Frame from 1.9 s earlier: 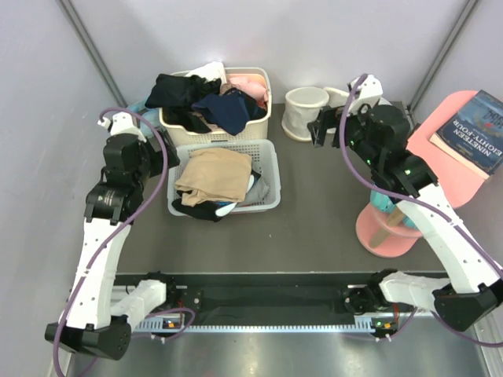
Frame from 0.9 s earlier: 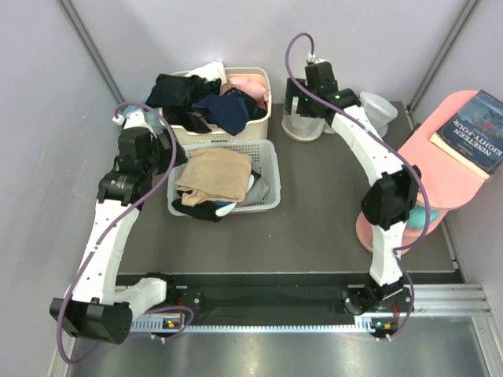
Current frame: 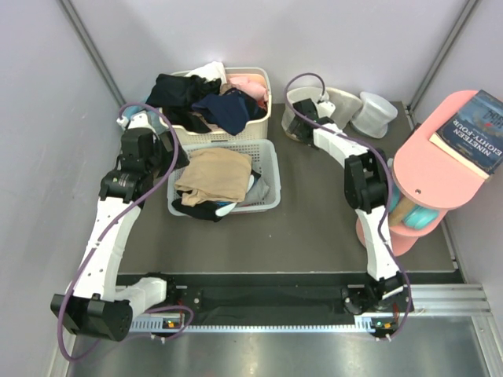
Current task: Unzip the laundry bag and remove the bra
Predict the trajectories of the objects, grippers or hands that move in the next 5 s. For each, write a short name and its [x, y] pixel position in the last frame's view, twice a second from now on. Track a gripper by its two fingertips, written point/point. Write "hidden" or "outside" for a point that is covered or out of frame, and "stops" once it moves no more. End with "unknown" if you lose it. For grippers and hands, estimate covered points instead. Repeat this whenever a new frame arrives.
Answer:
white mesh laundry bag with beige zipper: [305, 114] [303, 112] [303, 119] [315, 145] [309, 168] [307, 188] [302, 202] [298, 210] [303, 209] stops
robot's left gripper: [157, 165]/[184, 154] [157, 168]/[184, 158] [165, 166]/[192, 159] [226, 174]/[250, 178] [268, 187]/[290, 196] [290, 192]/[293, 194] [290, 197]/[290, 197] [278, 200]/[282, 205] [253, 205]/[273, 206] [263, 214]/[279, 201] [273, 219]/[284, 209]
robot's right gripper: [296, 133]/[314, 144] [305, 136]/[306, 136] [303, 133]/[303, 133] [315, 145]/[315, 145] [307, 170]/[308, 170] [300, 175]/[300, 175] [303, 173]/[325, 177] [297, 188]/[297, 188] [308, 182]/[308, 182] stops

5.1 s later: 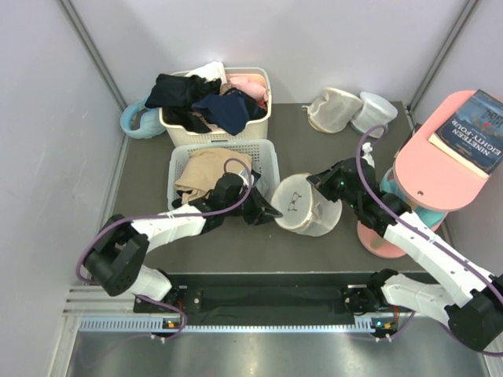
white mesh laundry bag with beige zipper: [307, 205] [289, 209] [287, 208] [287, 207] [290, 207] [296, 207] [290, 211] [284, 219] [277, 224] [266, 225] [258, 230]
robot's left gripper: [280, 216]/[281, 215] [267, 200]/[267, 200] [264, 196]/[264, 196] [264, 195]/[264, 195] [271, 187]/[271, 187] [266, 186]/[283, 173] [261, 213]/[279, 199] [278, 212]/[278, 212] [269, 215]/[269, 215] [253, 215]/[253, 215] [249, 222]/[249, 222]
robot's right gripper: [308, 179]/[309, 179] [302, 192]/[318, 196] [300, 207]/[311, 205] [300, 213]/[303, 212] [311, 213]/[311, 213] [310, 214]/[310, 214] [291, 223]/[291, 223] [280, 230]/[280, 230] [287, 230]/[287, 230] [285, 248]/[285, 248] [251, 228]/[266, 225]

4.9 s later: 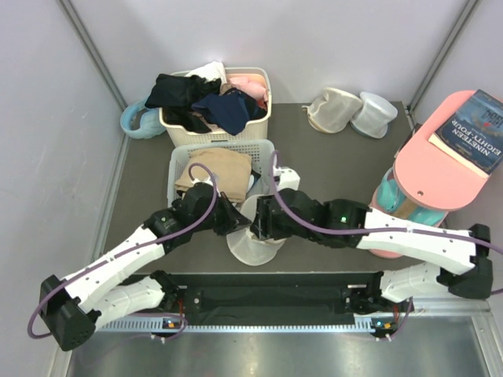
white mesh laundry bag with beige zipper: [259, 230] [257, 229] [257, 229] [255, 229] [250, 230] [246, 232] [242, 235] [244, 235] [244, 235] [247, 236] [270, 239]
robot's left gripper: [249, 222]/[249, 222] [248, 220]/[248, 220] [248, 220]/[248, 220] [246, 220]/[246, 220] [238, 221]/[238, 221] [222, 232]/[237, 219] [217, 247]/[230, 234] [223, 246]/[235, 234] [225, 245]/[236, 232] [235, 243]/[249, 232] [253, 222]/[270, 214]
robot's right gripper: [252, 228]/[267, 224] [249, 237]/[266, 231] [252, 235]/[259, 233] [260, 233]/[260, 233] [279, 241]/[279, 241] [286, 238]/[286, 238] [261, 241]/[262, 240] [266, 254]/[277, 247] [265, 253]/[268, 251] [275, 250]/[275, 249] [266, 263]/[266, 263]

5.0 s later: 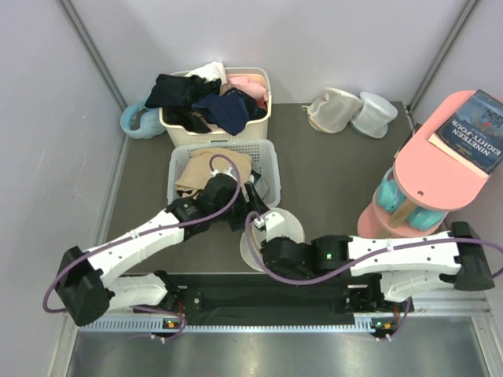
white mesh laundry bag with beige zipper: [270, 239] [267, 239] [266, 239] [261, 236] [256, 234] [252, 235] [252, 231] [253, 228] [250, 229] [246, 232] [245, 229]
navy blue bra: hidden hidden hidden hidden hidden hidden hidden [251, 232] [246, 237] [242, 239] [242, 238]
robot's left gripper: [255, 222]/[272, 213] [234, 241]/[247, 231] [243, 235]/[243, 235] [249, 222]/[249, 222] [221, 221]/[242, 210] [231, 237]/[231, 237] [230, 227]/[230, 227] [244, 206]/[249, 204] [218, 232]/[235, 220] [226, 234]/[226, 234] [224, 233]/[224, 233]
robot's right gripper: [267, 263]/[267, 263] [255, 259]/[255, 259] [266, 257]/[266, 257] [288, 248]/[288, 248] [241, 250]/[241, 250] [233, 250]/[233, 250] [271, 249]/[271, 249] [280, 235]/[280, 235] [246, 239]/[246, 239] [242, 244]/[242, 244] [277, 237]/[277, 236]

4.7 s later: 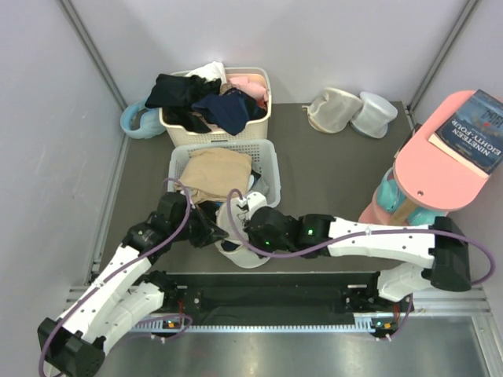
white mesh laundry bag with beige zipper: [245, 232] [245, 228] [245, 225] [253, 223] [260, 228] [267, 231] [273, 232] stops
navy blue bra: [241, 240] [243, 237] [244, 235] [250, 233] [252, 231] [252, 231] [252, 231] [252, 231] [252, 231] [252, 231] [263, 225]
robot's left gripper: [226, 234]/[226, 234] [225, 231]/[225, 231] [223, 223]/[223, 223] [238, 205]/[238, 205] [275, 218]/[285, 217] [285, 215]/[311, 216] [224, 209]/[249, 204] [224, 232]/[239, 228] [231, 234]/[231, 234] stops
robot's right gripper: [251, 245]/[251, 245] [279, 229]/[279, 229] [276, 218]/[276, 217] [287, 204]/[316, 194] [303, 199]/[333, 194] [311, 197]/[341, 194] [263, 223]/[289, 211] [242, 240]/[265, 225] [243, 233]/[264, 221] [255, 226]/[255, 226] [271, 216]/[271, 216]

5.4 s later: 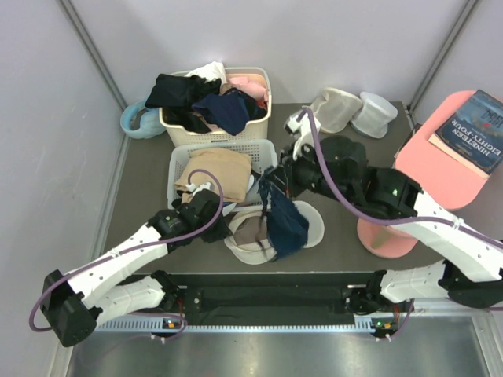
white mesh laundry bag with beige zipper: [273, 232] [273, 232] [273, 232] [273, 232] [273, 232] [273, 232] [271, 232] [268, 232] [265, 231] [262, 233] [263, 238]
navy blue bra: [284, 219] [248, 113] [251, 93] [249, 96] [248, 100] stops
robot's left gripper: [230, 233]/[230, 233] [232, 231]/[232, 231] [233, 231]/[233, 231] [233, 231]/[233, 231] [232, 230]/[232, 230] [229, 231]/[229, 231] [227, 235]/[227, 235] [224, 238]/[224, 238] [222, 242]/[222, 242] [221, 243]/[221, 243] [228, 236]/[228, 236]
robot's right gripper: [267, 174]/[267, 174] [268, 57]/[268, 56] [242, 44]/[242, 44] [239, 65]/[240, 65] [230, 73]/[256, 66] [244, 157]/[268, 143] [235, 242]/[255, 231] [230, 242]/[253, 231] [241, 237]/[245, 235] [256, 225]/[256, 225] [247, 237]/[247, 237]

